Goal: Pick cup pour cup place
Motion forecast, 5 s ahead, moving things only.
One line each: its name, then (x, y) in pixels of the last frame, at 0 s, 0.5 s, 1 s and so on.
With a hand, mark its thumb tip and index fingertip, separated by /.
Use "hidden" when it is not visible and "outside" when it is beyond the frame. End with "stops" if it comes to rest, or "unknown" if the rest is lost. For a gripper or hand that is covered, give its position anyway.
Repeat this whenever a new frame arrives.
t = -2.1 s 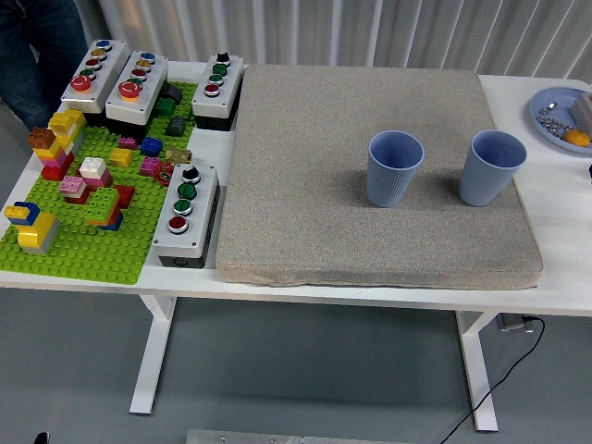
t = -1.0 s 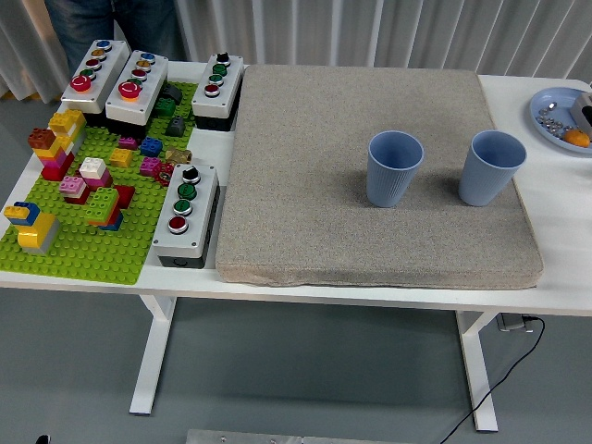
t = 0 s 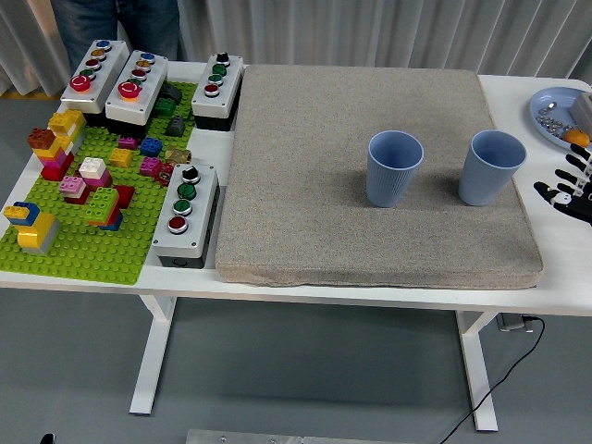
right robot hand: (536, 185)/(572, 146) (529, 191)/(566, 153) (509, 199)/(544, 162) (498, 193)/(533, 157) (494, 188)/(529, 152) (488, 184)/(524, 147) (485, 183)/(520, 148) (483, 181)/(519, 145) (482, 177)/(518, 141) stops
left robot hand: (70, 442)/(50, 435) (72, 442)/(53, 434) (73, 442)/(54, 436) (74, 442)/(55, 433) (75, 442)/(56, 431) (76, 442)/(56, 430) (76, 442)/(56, 430) (76, 442)/(56, 429) (78, 442)/(59, 426) (82, 440)/(63, 422) (82, 439)/(64, 422)

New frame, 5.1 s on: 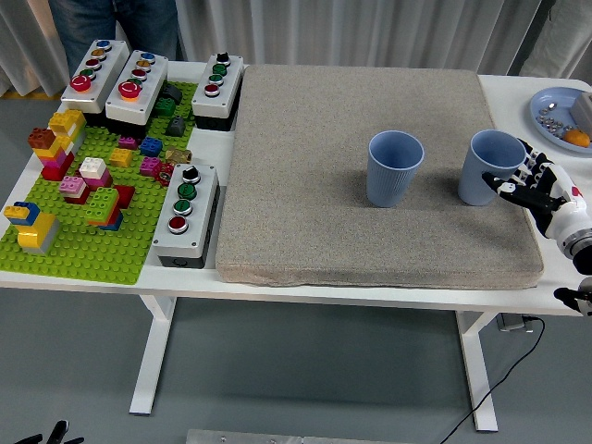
blue ribbed cup: (490, 166) (490, 166) (490, 166) (490, 166) (490, 166) (489, 166) (486, 167) (484, 166) (481, 157) (472, 142) (467, 129)
right robot hand: (484, 175)/(518, 140) (481, 179)/(514, 145) (478, 178)/(512, 147) (474, 176)/(506, 147) (471, 176)/(502, 148) (469, 176)/(498, 149) (466, 176)/(494, 149) (464, 174)/(491, 147) (460, 167)/(487, 137) (450, 155)/(477, 120) (447, 149)/(470, 107)

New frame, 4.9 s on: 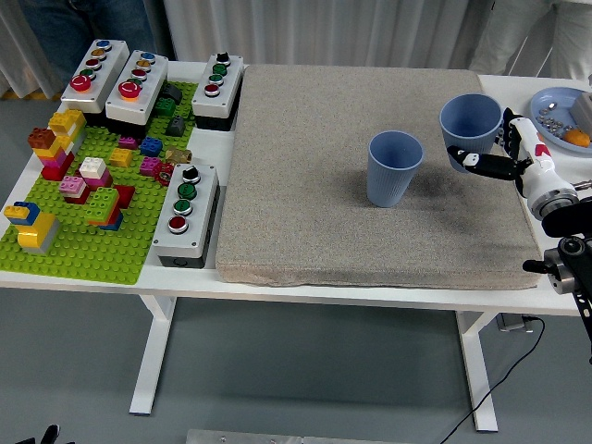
blue ribbed cup: (470, 130) (458, 124) (450, 123) (445, 122) (443, 121) (444, 118) (443, 118) stops
right robot hand: (449, 149)/(473, 108) (439, 150)/(462, 102) (432, 150)/(451, 99) (429, 150)/(445, 96) (427, 150)/(440, 93) (430, 147)/(439, 89) (431, 148)/(438, 89) stops

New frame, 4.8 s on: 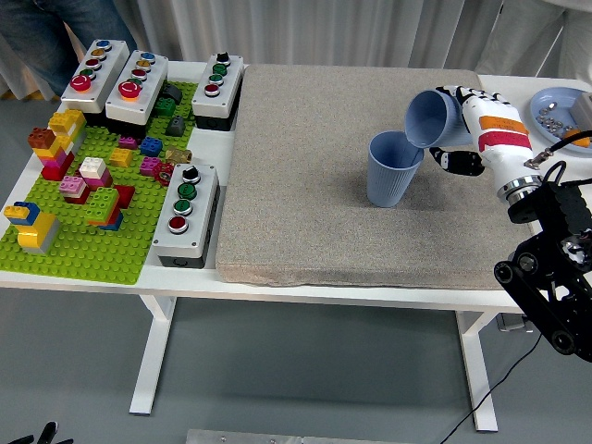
right robot hand: (430, 149)/(434, 90) (429, 151)/(433, 92) (428, 152)/(431, 93) (429, 151)/(430, 92) (426, 154)/(426, 94) (427, 155)/(426, 95) (426, 154)/(423, 94) (426, 151)/(422, 92) stops

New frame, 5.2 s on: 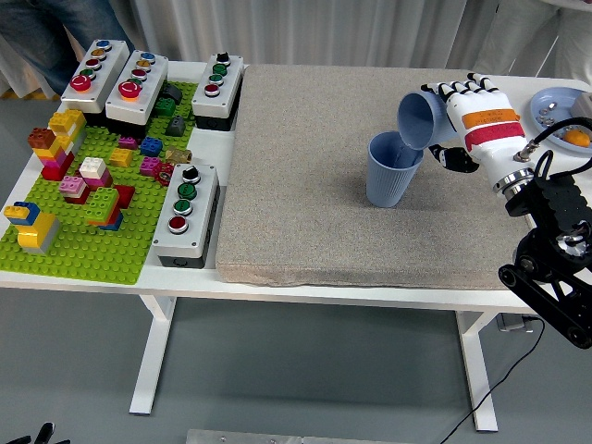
blue ribbed cup: (432, 118) (432, 119) (431, 124) (430, 120) (431, 117) (430, 117) (433, 114) (445, 94) (476, 88) (489, 103) (488, 140)
right robot hand: (429, 146)/(421, 88) (429, 146)/(421, 87) (430, 151)/(420, 93) (429, 147)/(419, 89) (430, 144)/(420, 86) (429, 145)/(419, 85) (429, 143)/(422, 83) (432, 126)/(439, 64) (455, 111)/(482, 63) (467, 113)/(504, 83) (465, 147)/(497, 121)

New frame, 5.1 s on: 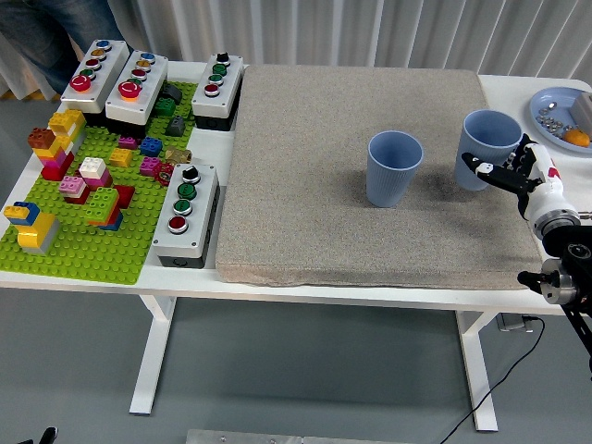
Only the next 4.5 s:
blue ribbed cup: (487, 149) (489, 150) (487, 159) (484, 165) stops
right robot hand: (463, 155)/(495, 130) (465, 159)/(497, 132) (464, 167)/(494, 141) (460, 173)/(490, 148) (458, 175)/(487, 150) (459, 170)/(489, 147) (460, 166)/(491, 146) (460, 167)/(491, 146) (462, 168)/(496, 144) (465, 170)/(503, 145)

